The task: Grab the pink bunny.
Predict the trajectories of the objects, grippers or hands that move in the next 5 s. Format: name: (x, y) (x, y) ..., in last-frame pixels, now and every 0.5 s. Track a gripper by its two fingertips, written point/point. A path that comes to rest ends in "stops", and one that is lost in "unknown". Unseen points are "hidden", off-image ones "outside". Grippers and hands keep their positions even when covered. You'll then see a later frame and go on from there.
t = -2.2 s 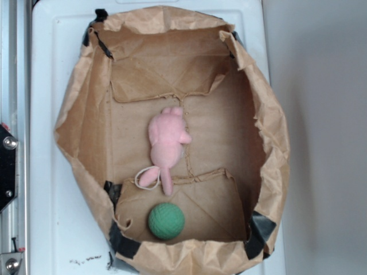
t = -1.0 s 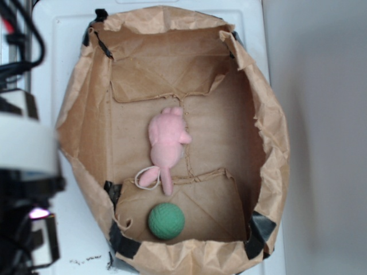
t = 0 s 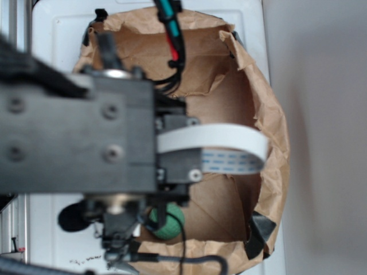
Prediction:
black robot gripper: (138, 221)/(132, 103) (175, 209)/(169, 100) (177, 207)/(169, 100) (204, 195)/(161, 105) (227, 182)/(166, 113) (228, 177)/(162, 117) (220, 170)/(151, 117) (202, 169)/(126, 122) (181, 169)/(103, 128) (178, 167)/(96, 131) (191, 166)/(107, 132)

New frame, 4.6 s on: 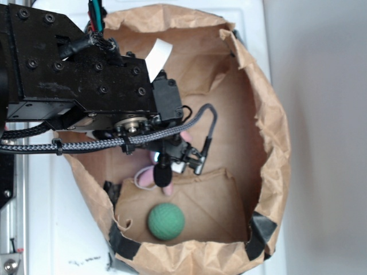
black robot gripper: (178, 166)/(96, 131) (195, 166)/(110, 132) (207, 161)/(126, 132) (212, 153)/(138, 130) (209, 151)/(141, 128) (201, 151)/(142, 125) (201, 151)/(144, 124) (203, 150)/(146, 123) (203, 150)/(146, 123) (198, 149)/(146, 124) (188, 144)/(149, 127)

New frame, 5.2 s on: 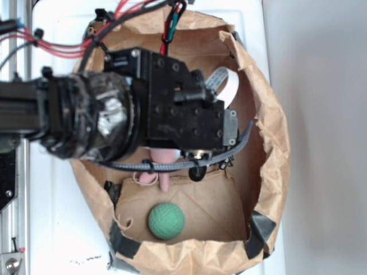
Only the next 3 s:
pink plush bunny: (165, 142) (162, 144) (159, 145) (157, 147) (158, 150) (152, 152) (153, 143)
black robot gripper: (181, 141)/(153, 129) (178, 145)/(154, 130) (175, 148)/(155, 131) (172, 152)/(156, 132) (175, 159)/(163, 136) (172, 164)/(162, 137) (174, 159)/(167, 128)

